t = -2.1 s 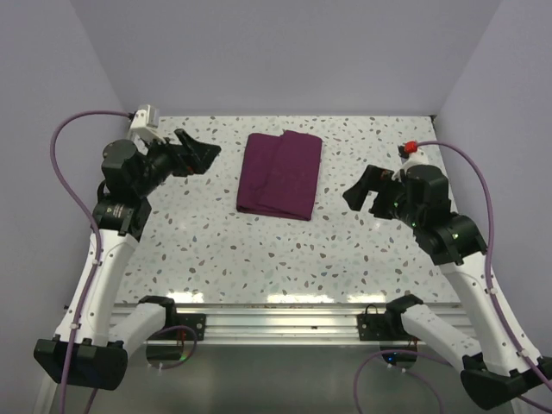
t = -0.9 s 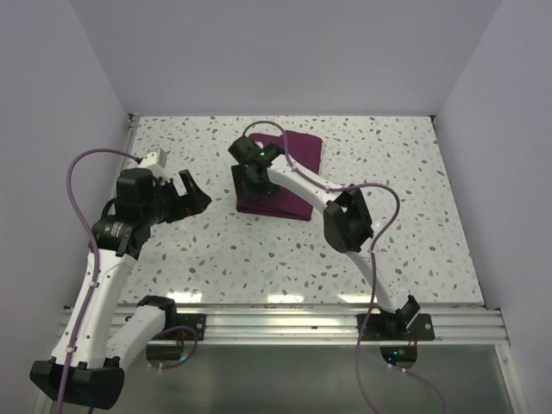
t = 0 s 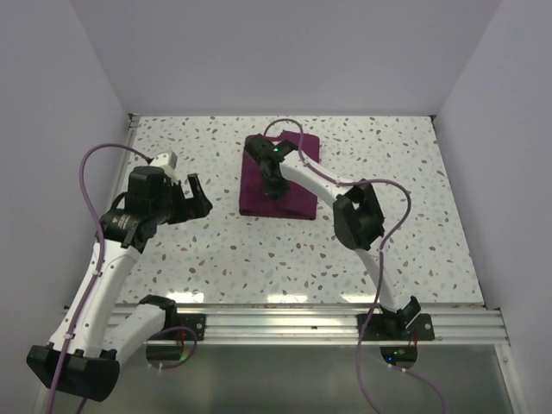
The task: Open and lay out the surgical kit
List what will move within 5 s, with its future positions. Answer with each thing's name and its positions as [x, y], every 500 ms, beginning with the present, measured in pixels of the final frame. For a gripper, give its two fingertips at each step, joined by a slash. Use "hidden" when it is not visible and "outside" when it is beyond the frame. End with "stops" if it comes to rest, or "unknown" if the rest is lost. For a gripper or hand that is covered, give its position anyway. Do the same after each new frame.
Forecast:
purple cloth wrap: [279, 177] [287, 182] [296, 185] [290, 185] [289, 187] [274, 177] [271, 175] [284, 177] [308, 179] stops
robot's left gripper: [181, 210]/[210, 205] [202, 187]/[232, 185] [270, 208]/[298, 214] [270, 209]/[281, 211] [271, 177]/[271, 177] [187, 185]/[214, 176] [189, 203]/[215, 195] [195, 188]/[210, 183] [204, 179]/[207, 178] [206, 173]/[228, 163] [235, 151]/[247, 146]
robot's right gripper: [277, 196]/[278, 196] [333, 193]/[334, 193] [361, 209]/[391, 212] [358, 189]/[389, 194] [323, 163]/[350, 168] [283, 159]/[308, 161] [295, 176]/[305, 175] [313, 175]/[314, 175] [354, 174]/[354, 174] [333, 185]/[356, 185] [335, 190]/[359, 191]

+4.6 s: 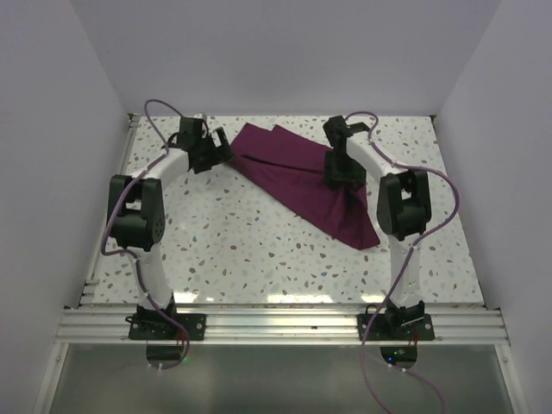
purple cloth wrap: [308, 180] [309, 180] [307, 184] [305, 187] [303, 188] stops
robot's left gripper: [212, 166]/[234, 157] [245, 155]/[246, 155] [234, 170]/[234, 170] [202, 179]/[202, 179] [192, 196]/[192, 196] [181, 200]/[196, 193] [182, 199]/[198, 193] [182, 202]/[198, 197] [182, 204]/[198, 199] [181, 198]/[197, 193] [178, 186]/[197, 179]
robot's right gripper: [334, 189]/[357, 189] [336, 189]/[362, 189] [354, 186]/[380, 189] [357, 171]/[382, 175] [382, 180]/[405, 187] [378, 171]/[400, 178] [379, 162]/[389, 167] [383, 165]/[395, 171] [390, 167]/[390, 167] [375, 171]/[375, 171] [339, 217]/[339, 217]

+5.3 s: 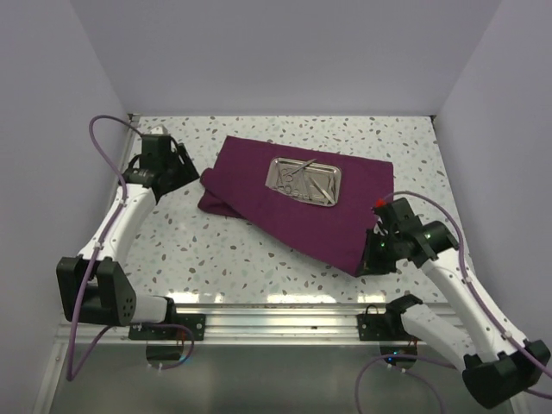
purple cloth wrap: [304, 199] [305, 208] [306, 216] [306, 216] [306, 217] [305, 219] [298, 225] [292, 230] stops
robot's left gripper: [178, 183]/[197, 174] [176, 184]/[195, 174] [215, 230]/[235, 222] [223, 229]/[240, 221] [235, 221]/[236, 220] [231, 227]/[231, 227] [227, 292]/[235, 289] [227, 243]/[258, 231] [193, 170]/[219, 160] [203, 166]/[226, 158] [211, 152]/[230, 146]
robot's right gripper: [357, 272]/[357, 272] [353, 292]/[368, 296] [347, 244]/[378, 252] [347, 240]/[379, 248] [347, 237]/[378, 246] [340, 225]/[373, 231] [343, 212]/[375, 218] [349, 192]/[376, 206] [381, 184]/[403, 203] [388, 188]/[407, 205] [383, 173]/[393, 184]

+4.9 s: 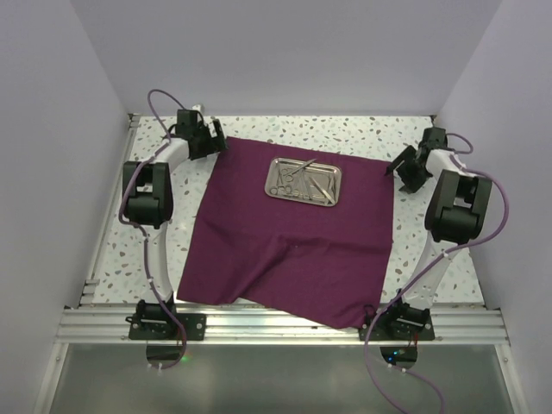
purple cloth wrap: [291, 231] [289, 229] [281, 225] [270, 222] stops
steel instrument tray: [303, 181] [303, 181] [288, 174] [272, 167] stops
slim ring-handled forceps: [279, 181] [279, 181] [266, 176] [249, 172] stops
steel surgical scissors: [297, 170] [297, 170] [283, 164] [267, 160] stops
steel ring-handled clamp: [300, 185] [300, 185] [285, 178] [267, 172] stops
robot's left gripper: [207, 155]/[228, 148] [231, 151]/[232, 151] [206, 151]/[206, 151] [190, 144]/[193, 142] [162, 146]/[184, 133] [200, 158]/[222, 149] [236, 134]/[248, 132] [242, 148]/[250, 146] [244, 154]/[250, 154] [245, 158]/[248, 157] [248, 157]/[249, 157]
robot's right gripper: [386, 175]/[399, 189] [379, 175]/[379, 176] [359, 151]/[359, 152] [345, 140]/[360, 156] [370, 153]/[390, 170] [333, 187]/[360, 197] [334, 195]/[363, 202] [336, 199]/[365, 205] [338, 204]/[367, 209] [337, 209]/[366, 213] [335, 209]/[364, 213]

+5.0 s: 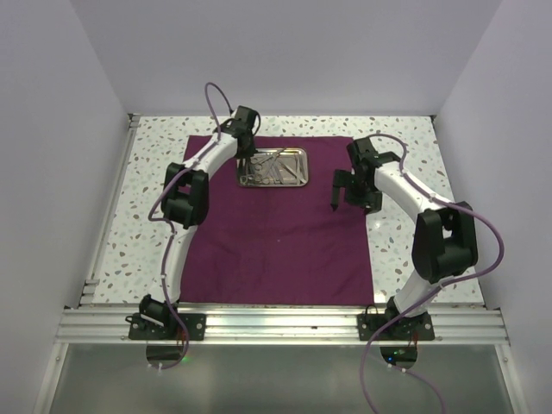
slim ring-handled forceps: [248, 172] [251, 168] [221, 206] [218, 246] stops
steel surgical scissors: [267, 160] [267, 160] [267, 160] [267, 160] [267, 160] [267, 160] [267, 160] [267, 160] [266, 160] [260, 158] [256, 162]
robot's left gripper: [248, 157]/[249, 157] [253, 149]/[253, 149] [225, 180]/[226, 180] [209, 222]/[222, 221] [230, 155]/[248, 155] [262, 148]/[277, 150] [271, 150]/[281, 153] [272, 152]/[276, 154] [273, 152]/[273, 152] [266, 130]/[266, 130] [260, 146]/[260, 146]

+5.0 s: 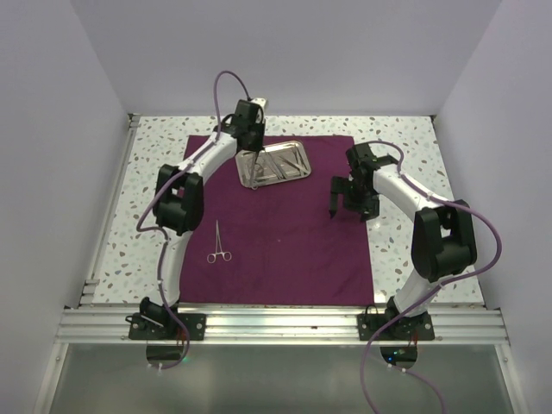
steel surgical scissors: [256, 162] [256, 144] [246, 124] [215, 217] [216, 243] stops
robot's left gripper: [260, 147]/[260, 147] [263, 128]/[263, 128] [250, 105]/[250, 105] [219, 198]/[219, 198] [212, 221]/[231, 220] [245, 157]/[261, 159] [260, 155]/[272, 157] [262, 155]/[269, 157] [269, 154]/[273, 156] [271, 155]/[271, 155] [257, 149]/[257, 149]

